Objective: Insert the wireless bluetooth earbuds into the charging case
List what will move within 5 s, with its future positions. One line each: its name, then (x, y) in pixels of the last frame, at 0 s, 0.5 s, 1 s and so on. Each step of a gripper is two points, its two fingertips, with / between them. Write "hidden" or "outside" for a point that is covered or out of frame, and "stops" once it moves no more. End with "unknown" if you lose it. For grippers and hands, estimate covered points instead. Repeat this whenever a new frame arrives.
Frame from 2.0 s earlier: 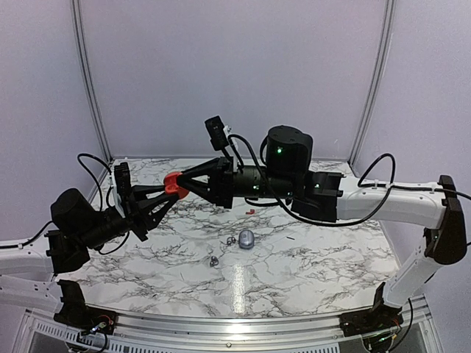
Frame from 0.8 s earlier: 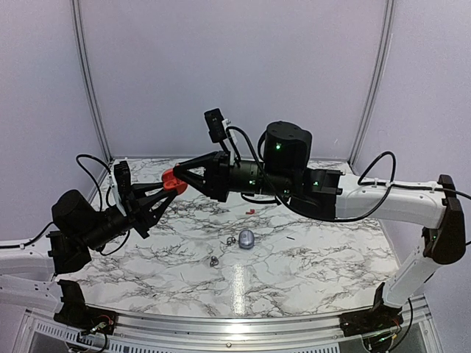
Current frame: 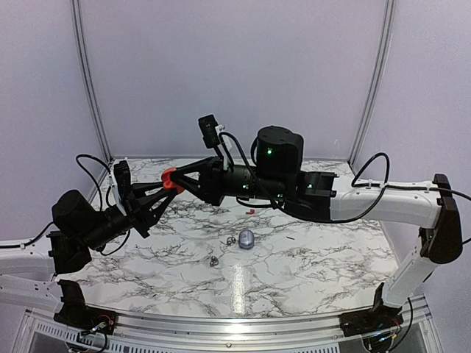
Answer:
red charging case: (173, 181) (172, 180) (171, 179) (169, 179) (165, 186) (173, 216) (172, 237) (167, 236) (168, 237) stops
red earbud: (171, 179) (174, 184) (185, 201) (226, 271) (236, 265) (236, 265) (236, 265) hidden hidden hidden hidden
robot's left gripper: (171, 184)/(175, 190) (170, 184)/(174, 190) (170, 183)/(174, 189) (166, 182)/(170, 186) (161, 187)/(165, 189) (171, 224)/(174, 228) (167, 241)/(170, 244) (162, 237)/(165, 240) (163, 239)/(167, 242) stops
robot's right gripper: (172, 175)/(175, 173) (171, 177)/(174, 175) (170, 175)/(175, 172) (190, 183)/(199, 177) (232, 227)/(241, 217) (237, 268)/(242, 257) (236, 270)/(239, 258) (234, 269)/(236, 259) (241, 271)/(242, 266) (257, 283)/(259, 276) (256, 285)/(259, 277)

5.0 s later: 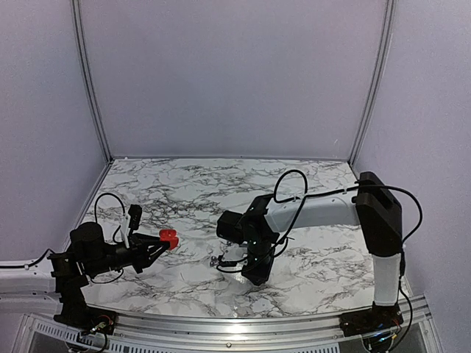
red charging case: (169, 240) (169, 240) (173, 231) (180, 221) stops
red earbud: hidden hidden hidden (208, 209) (187, 211) (177, 215) (175, 215) (177, 213) (177, 210) (175, 206) (173, 205)
robot's left gripper: (165, 241)/(168, 244) (165, 241)/(168, 244) (168, 234)/(171, 237) (177, 218)/(179, 221) (182, 222)/(183, 227) stops
robot's right gripper: (257, 285)/(259, 277) (256, 282)/(258, 278) (235, 221)/(237, 217) (196, 203)/(199, 199) (183, 209)/(185, 205) (176, 215)/(179, 211) (175, 215)/(178, 211) (177, 210)/(180, 206) (177, 209)/(180, 205) (175, 205)/(178, 201) (173, 204)/(176, 200)

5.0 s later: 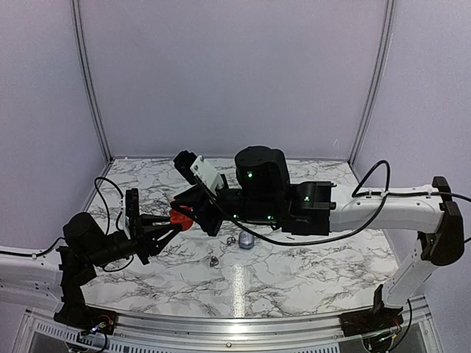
red earbud: (173, 206) hidden (173, 213) (174, 215) (174, 214) (174, 214) (177, 216) (181, 219) hidden (180, 217) (179, 216)
robot's right gripper: (173, 205)/(176, 200) (172, 210)/(174, 206) (174, 211)/(176, 207) (174, 215)/(178, 209) (173, 219)/(180, 208) (176, 209)/(185, 195) (183, 206)/(191, 193) (182, 206)/(187, 199) (178, 216)/(181, 211) (203, 185)/(208, 179) (259, 197)/(266, 194)

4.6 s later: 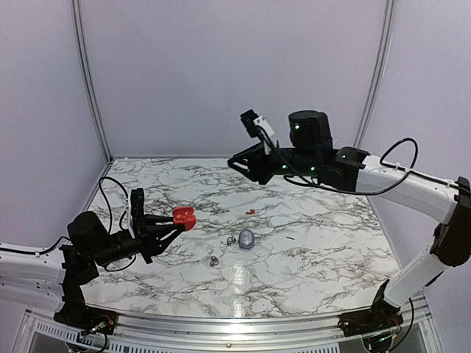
red earbud: (250, 212) (250, 212) (250, 212) (250, 212) (250, 212) (250, 205) (251, 193) (247, 247) (242, 274) hidden hidden
robot's right gripper: (229, 164)/(234, 160) (258, 204)/(265, 202) (250, 209)/(258, 206) (251, 213)/(257, 210) (251, 211)/(254, 209) (257, 204)/(259, 203) (254, 192)/(257, 189) (251, 259)/(254, 257) (244, 270)/(247, 268) (233, 264)/(243, 254) (240, 272)/(250, 256)

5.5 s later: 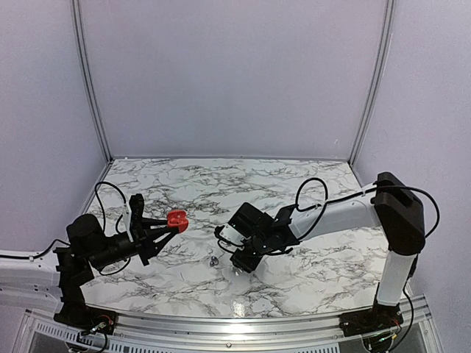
red charging case: (177, 221) (177, 221) (177, 221) (177, 221) (177, 221) (177, 221) (177, 222) (182, 228) (187, 235) (191, 241) (193, 244)
red earbud: (174, 221) (174, 221) (174, 221) (174, 221) (174, 221) (174, 221) (174, 222) (178, 229) (182, 237) (186, 243) (188, 246)
red earbud: hidden hidden hidden hidden hidden hidden hidden hidden (214, 242) (209, 246) (203, 249)
robot's left gripper: (173, 223)/(177, 229) (173, 223)/(177, 228) (173, 223)/(177, 229) (173, 224)/(177, 229) (173, 224)/(177, 229) (173, 224)/(177, 229) (172, 222)/(175, 227) (180, 234)/(182, 240) (183, 241)/(184, 249) (188, 242)/(188, 251) (190, 245)/(190, 254)
robot's right gripper: (236, 264)/(246, 250) (240, 259)/(249, 246) (242, 270)/(247, 255) (245, 273)/(249, 260) (245, 270)/(247, 261) (245, 269)/(246, 263) (241, 252)/(243, 247) (226, 232)/(227, 227) (224, 238)/(223, 235) (212, 252)/(211, 250) (208, 253)/(208, 251)

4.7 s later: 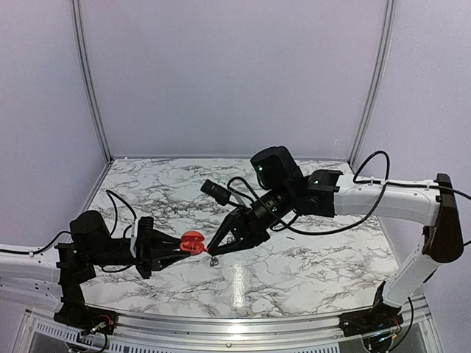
red charging case: (192, 243) (194, 245) (194, 246) (194, 246) (194, 246) (194, 245) (194, 241) (193, 233) (192, 221) stops
red earbud: (187, 246) (188, 247) (189, 248) (189, 248) (189, 249) (188, 247) (188, 243) (188, 234) (187, 221) stops
red earbud: (205, 249) (201, 249) (199, 251) (198, 252) (198, 252) (198, 251) (199, 246) (199, 236) (196, 221) stops
robot's left gripper: (189, 245)/(189, 253) (191, 246)/(191, 256) (191, 247)/(191, 256) (191, 248)/(192, 257) (190, 248)/(191, 257) (190, 248)/(191, 256) (190, 245)/(191, 253) (189, 235)/(191, 243) (187, 222)/(190, 228) stops
robot's right gripper: (210, 253)/(209, 251) (206, 251)/(205, 250) (204, 255)/(204, 253) (202, 255)/(202, 254) (203, 253)/(203, 252) (203, 249)/(204, 248) (204, 246)/(206, 243) (211, 230)/(213, 224) (207, 227)/(218, 212) (199, 226)/(212, 211) (200, 225)/(212, 210)

